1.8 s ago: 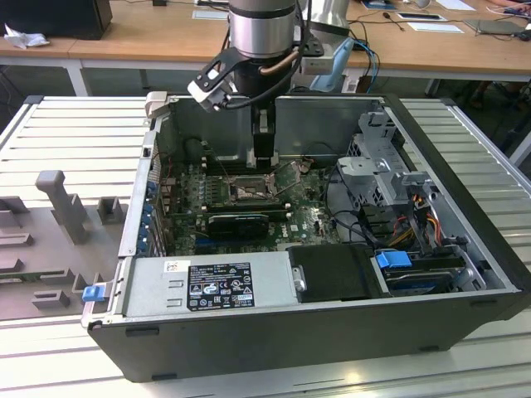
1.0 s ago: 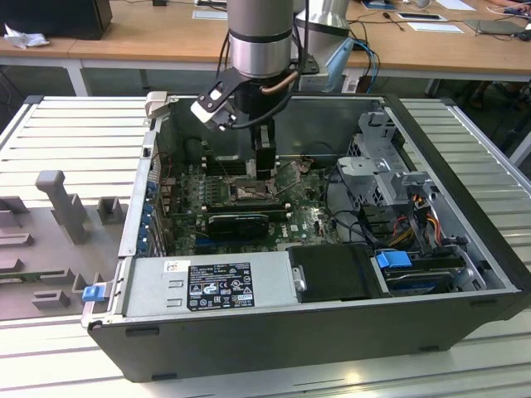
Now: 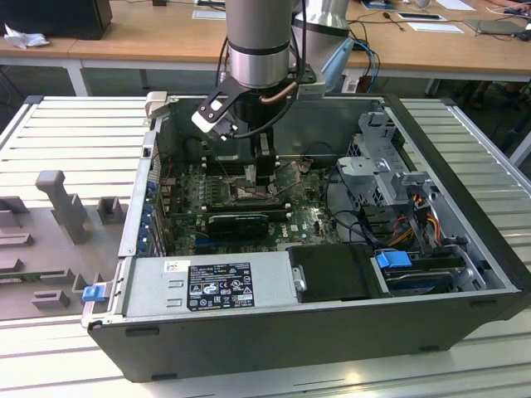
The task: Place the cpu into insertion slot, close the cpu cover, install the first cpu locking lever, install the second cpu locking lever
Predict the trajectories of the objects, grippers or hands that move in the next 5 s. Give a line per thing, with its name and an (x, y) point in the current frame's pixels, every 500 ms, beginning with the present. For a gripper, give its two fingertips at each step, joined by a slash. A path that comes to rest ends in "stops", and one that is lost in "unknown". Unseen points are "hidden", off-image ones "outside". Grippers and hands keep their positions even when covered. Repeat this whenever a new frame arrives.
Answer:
square silver CPU: (261, 174) (260, 175) (258, 177) (256, 180) (254, 183) (252, 186) stops
gripper: (264, 195)/(261, 177) (263, 196)/(259, 177) (261, 196)/(258, 178) (260, 197)/(256, 179) (258, 200)/(255, 183) (254, 207)/(251, 189) stops

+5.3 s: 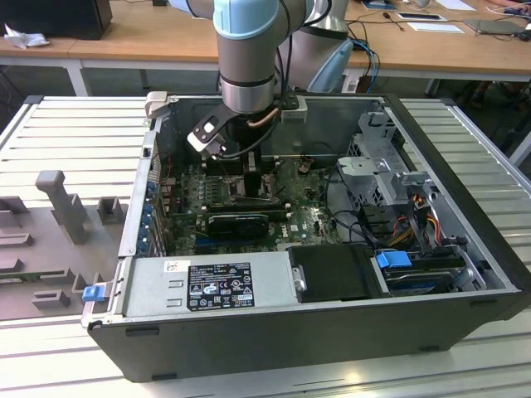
gripper: (254, 207)/(251, 187) (253, 203)/(252, 191) (253, 197)/(253, 197) (253, 196)/(253, 196) (253, 196)/(253, 195) (253, 195)/(253, 194) (253, 194)/(253, 194) (254, 194)/(254, 193) stops

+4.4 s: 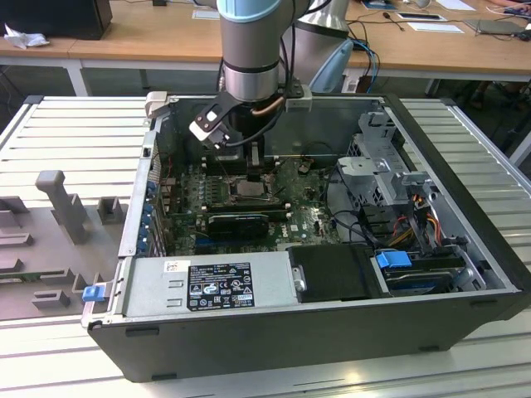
gripper: (255, 191)/(255, 190) (255, 190)/(255, 190) (255, 189)/(255, 189) (255, 189)/(255, 188) (256, 187)/(256, 187) (257, 186)/(257, 186) (258, 185)/(258, 185) (259, 184)/(259, 184) (259, 182)/(259, 182) (259, 177)/(259, 177) (260, 171)/(260, 171)

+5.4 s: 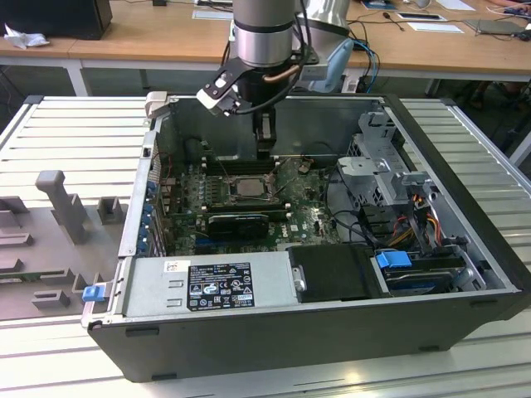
gripper: (263, 169)/(263, 169) (270, 169)/(270, 168) (278, 168)/(278, 168) (282, 168)/(282, 168) (284, 168)/(284, 168) (286, 168)/(286, 168) (289, 168)/(289, 167) (292, 167)/(292, 167) (294, 167)/(294, 167) (297, 167)/(297, 167) (302, 167)/(302, 167)

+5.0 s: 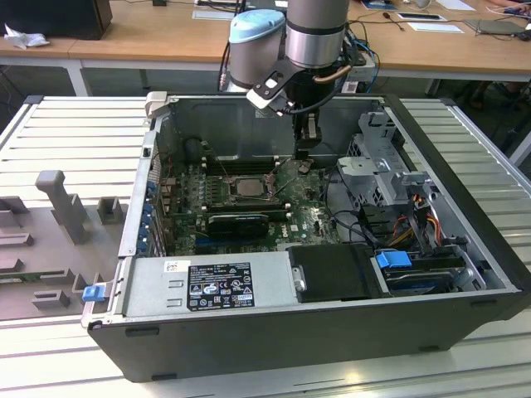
gripper: (302, 167)/(302, 167) (307, 167)/(307, 166) (311, 167)/(311, 166) (311, 169)/(311, 169) (310, 173)/(310, 173) (309, 177)/(309, 177) (306, 177)/(305, 177) (303, 178)/(303, 178) (302, 178)/(302, 178) (300, 178)/(300, 178) (297, 178)/(297, 178)

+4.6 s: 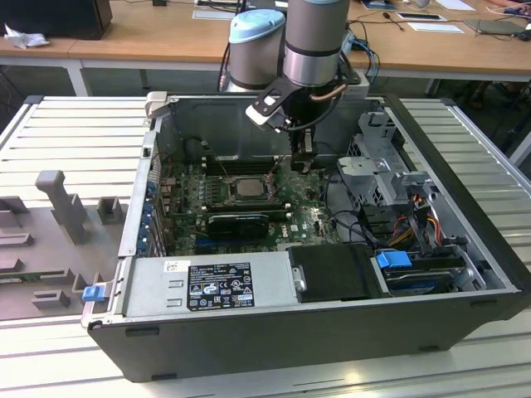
gripper: (299, 178)/(299, 178) (296, 178)/(296, 178) (295, 178)/(295, 178) (294, 178)/(293, 178) (292, 179)/(292, 178) (291, 179)/(291, 178) (290, 179)/(290, 178) (289, 179)/(289, 178) stops

